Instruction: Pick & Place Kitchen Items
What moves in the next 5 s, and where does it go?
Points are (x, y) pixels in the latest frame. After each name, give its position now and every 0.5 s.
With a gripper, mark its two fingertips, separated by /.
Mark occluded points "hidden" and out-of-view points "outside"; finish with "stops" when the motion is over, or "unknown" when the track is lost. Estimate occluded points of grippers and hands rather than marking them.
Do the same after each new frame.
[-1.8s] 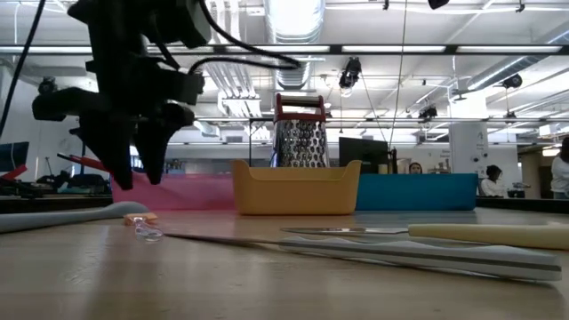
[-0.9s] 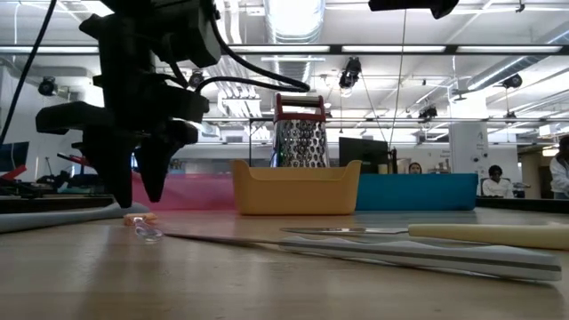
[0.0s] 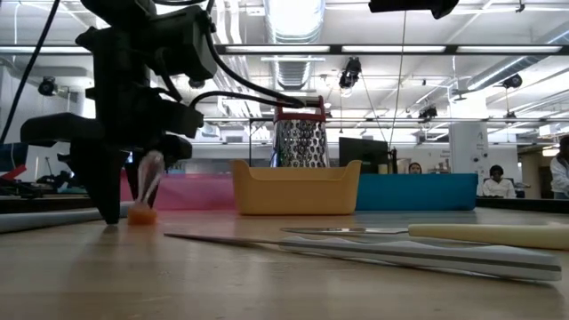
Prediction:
orange peeler with clear handle: (146, 189) (172, 194) (199, 180) (231, 134) (272, 97) (282, 110) (292, 124) (296, 167) (298, 182) hidden hidden
robot's left gripper: (140, 202)/(111, 205) (141, 218)/(116, 223) (144, 207)/(141, 208) (195, 133)/(193, 134) (239, 106)/(238, 106) (256, 110)/(255, 111) (260, 132)/(260, 133) (256, 175)/(256, 175) (260, 181)/(260, 182) (256, 178)/(253, 183) (264, 141)/(263, 144)
robot's right gripper: outside/(370, 10) (369, 1)/(370, 9) (369, 3)/(370, 8) (370, 5)/(370, 11) (370, 4)/(370, 12) (370, 6)/(371, 11) (371, 6)/(371, 13) (371, 5)/(371, 14) (372, 8)/(372, 16) stops

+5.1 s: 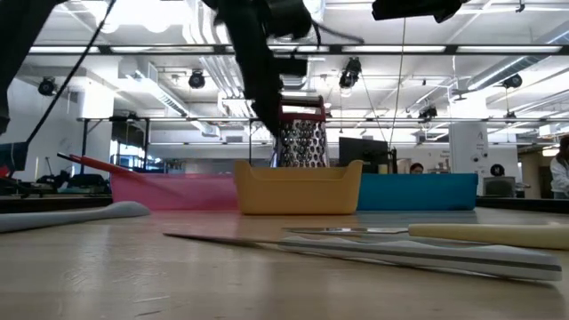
knife with cream handle: (432, 234) (432, 234) (432, 234) (432, 234) (432, 234) (432, 234) (432, 234) (431, 233) (428, 232) (426, 230) (403, 213)
robot's left gripper: (266, 126)/(266, 129) (259, 46)/(261, 43) outside outside outside outside outside outside stops
robot's right gripper: (373, 13)/(373, 18) (374, 12)/(374, 20) (374, 12)/(374, 20) (396, 14)/(393, 22) (420, 47)/(417, 54) (474, 116)/(460, 127) (492, 179)/(464, 180) (532, 221)/(497, 214) (521, 261)/(497, 249) (495, 256)/(486, 249) (462, 237)/(459, 234)

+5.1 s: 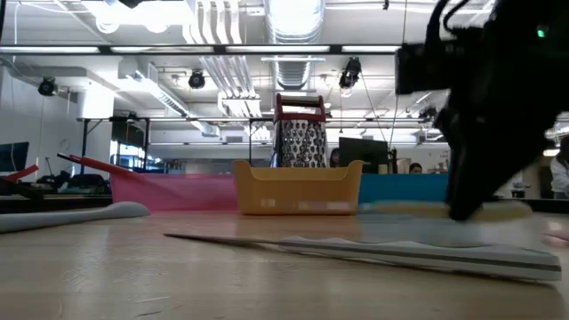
knife with cream handle: (397, 209) (391, 105) (398, 84) (407, 97) (407, 117) (403, 137) (406, 163) (405, 176) hidden hidden hidden
robot's right gripper: (454, 220)/(451, 218) (430, 118)/(430, 117) (429, 89)/(430, 88) (428, 103)/(429, 101) (437, 116)/(437, 114) (425, 132)/(425, 130) (426, 166)/(427, 164) (426, 190)/(427, 188) (415, 196)/(415, 192) (411, 169)/(414, 163) (410, 118)/(414, 116)

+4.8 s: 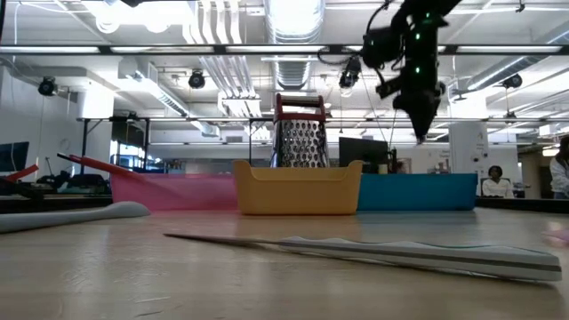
black serving spoon: hidden hidden hidden hidden hidden hidden hidden (558, 204) (549, 206) (535, 182) (512, 99)
robot's right gripper: (418, 140)/(422, 136) (398, 87)/(401, 87) (414, 72)/(415, 72) (490, 42)/(490, 42) outside outside outside outside outside outside outside

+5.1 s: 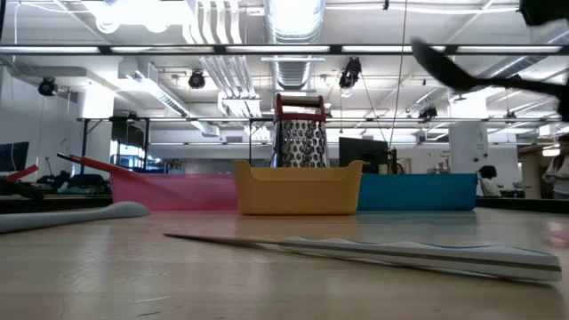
black serving spoon: (507, 80) (502, 43) (461, 32) (406, 27) (384, 25) (384, 25) (372, 25) (319, 25) (193, 20) (189, 39) (179, 78)
robot's left gripper: outside outside (212, 29)/(213, 23) (255, 21)/(251, 11) (308, 8)/outside outside outside (319, 11)/(319, 7) (203, 16)/(203, 15) (163, 62)/(164, 64) (147, 97)/(147, 99)

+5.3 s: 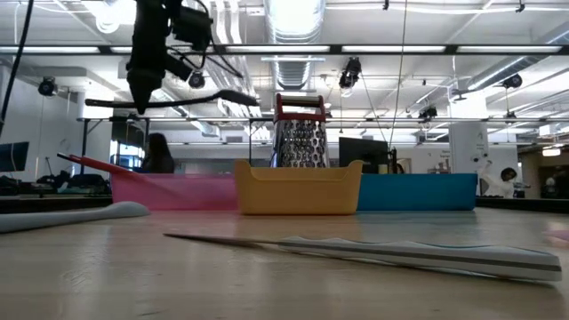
black serving spoon: (172, 101) (145, 140) (143, 161) (142, 172) stops
robot's left gripper: (140, 106)/(140, 108) (112, 132)/(110, 133) (109, 154)/(106, 155) (109, 153)/(105, 156) (104, 141)/(99, 147) (147, 95)/(153, 95) outside outside outside outside outside

